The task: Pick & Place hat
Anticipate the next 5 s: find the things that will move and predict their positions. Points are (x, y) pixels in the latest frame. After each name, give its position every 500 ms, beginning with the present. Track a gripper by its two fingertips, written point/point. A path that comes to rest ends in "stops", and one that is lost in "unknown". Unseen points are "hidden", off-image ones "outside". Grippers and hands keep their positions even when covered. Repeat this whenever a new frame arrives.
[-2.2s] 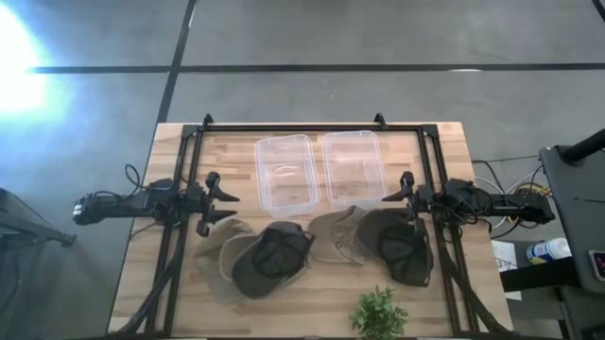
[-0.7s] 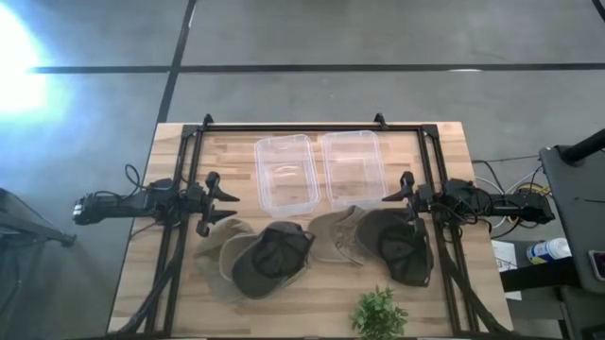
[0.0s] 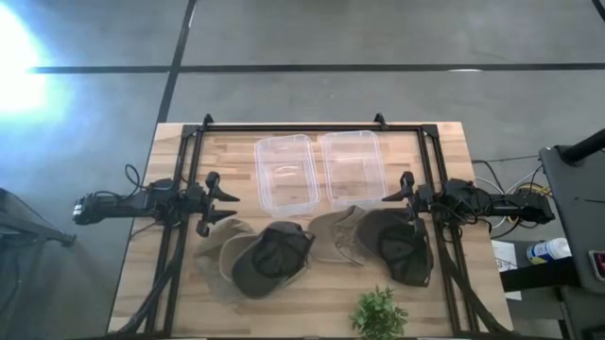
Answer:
robot's left gripper: (239, 201)/(237, 212) (239, 201)/(237, 212) (239, 201)/(237, 212) (239, 202)/(237, 212) (239, 201)/(237, 212) (239, 202)/(236, 211) (239, 201)/(236, 199) (234, 206)/(231, 204) (232, 233)/(233, 236) (235, 257)/(239, 261) (240, 261)/(245, 265)
robot's right gripper: (384, 209)/(382, 201) (384, 209)/(382, 201) (384, 209)/(382, 201) (384, 206)/(382, 205) (406, 175)/(400, 174) (383, 170)/(378, 169) (336, 195)/(339, 193) (338, 198)/(342, 194) (345, 202)/(349, 198) (355, 206)/(358, 200) (359, 204)/(361, 197)

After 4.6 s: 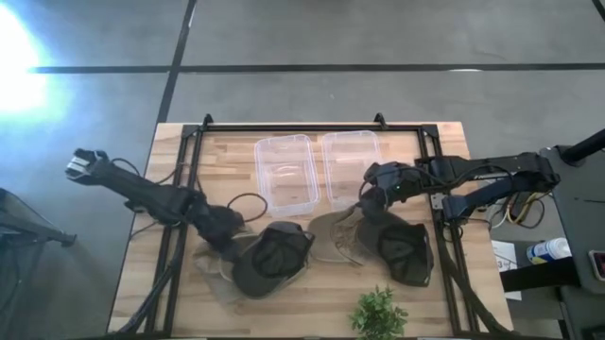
black baseball cap: (271, 259) (276, 258) (280, 233) (287, 133) (314, 121) (328, 119) (334, 122) (344, 131) (358, 135) (355, 137) (354, 161)
robot's left gripper: (237, 258)/(241, 263) (242, 262)/(245, 264) (258, 247)/(258, 247) (264, 157)/(264, 157) (294, 146)/(294, 146) (309, 146)/(309, 146) (314, 148)/(314, 148) (299, 152)/(306, 159) (270, 166)/(278, 173) (267, 165)/(276, 172) (263, 163)/(273, 170)
robot's right gripper: (356, 205)/(359, 199) (360, 204)/(362, 197) (361, 203)/(363, 196) (358, 170)/(362, 164) (347, 164)/(351, 158) (344, 158)/(352, 151) (345, 155)/(347, 153) (361, 152)/(361, 152) (383, 167)/(383, 167) (375, 163)/(375, 163) (366, 190)/(370, 188)

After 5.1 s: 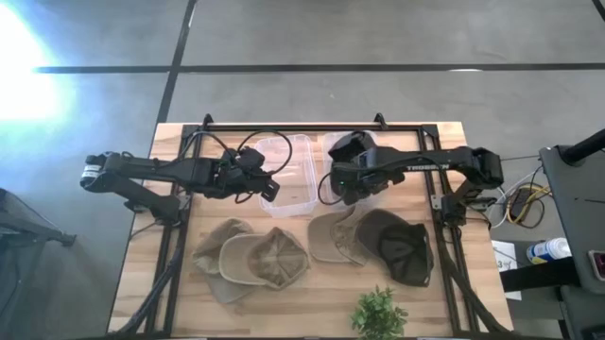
black baseball cap: (397, 246) (397, 246) (397, 246) (397, 246) (397, 249) (391, 252) (374, 185) (360, 157) (355, 170) (349, 171) (349, 171)
robot's left gripper: (263, 163)/(273, 170) (263, 172)/(272, 180) (263, 184)/(271, 193) (264, 188)/(272, 196) (265, 188)/(273, 196) (266, 188)/(274, 195) (268, 188)/(276, 195) (268, 188)/(276, 195) (268, 188)/(276, 196) (266, 189)/(274, 198) (247, 206)/(253, 215)
robot's right gripper: (366, 191)/(371, 189) (374, 186)/(380, 182) (402, 223)/(404, 217) (396, 221)/(399, 216) (387, 233)/(389, 229) (385, 235)/(385, 235) (387, 164)/(387, 164) (364, 139)/(364, 139) (355, 169)/(355, 169) (350, 167)/(356, 165) (343, 163)/(352, 153)

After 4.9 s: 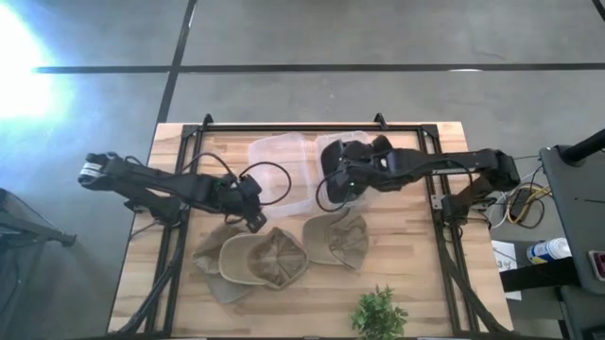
clear plastic container: (281, 175) (274, 178) (267, 181) (268, 178) (268, 178) (268, 178) (269, 177) (260, 167) (255, 162) (258, 166) (263, 165)
robot's left gripper: (255, 199)/(262, 208) (247, 214)/(251, 224) (260, 173)/(267, 183) (262, 154)/(270, 163) (245, 180)/(253, 179) (253, 177)/(255, 172) (252, 167)/(255, 162) (259, 152)/(259, 151) (263, 137)/(263, 137) (283, 151)/(285, 151) (280, 145)/(290, 145)
robot's right gripper: (343, 162)/(353, 153) (347, 161)/(356, 150) (347, 161)/(356, 150) (347, 161)/(356, 151) (352, 159)/(362, 149) (353, 156)/(363, 146) (354, 156)/(364, 147) (361, 158)/(370, 148) (370, 155)/(380, 146) (374, 155)/(384, 146) (375, 155)/(385, 145)

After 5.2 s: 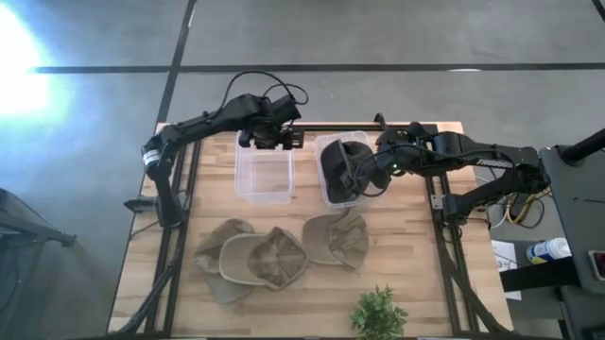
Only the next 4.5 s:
tan baseball cap: (265, 259) (265, 259) (265, 259) (265, 259) (265, 259) (265, 259) (265, 259) (265, 259) (268, 259) (273, 199)
clear plastic container: (265, 164) (265, 164) (266, 164) (275, 163) (283, 161) stops
robot's left gripper: (275, 146)/(287, 147) (269, 195)/(275, 207) (211, 176)/(223, 175) (225, 168)/(236, 165) (241, 166)/(252, 165) (236, 199)/(243, 206) (232, 234)/(237, 243) (238, 239)/(243, 247) (240, 246)/(240, 246) (257, 204)/(257, 205)

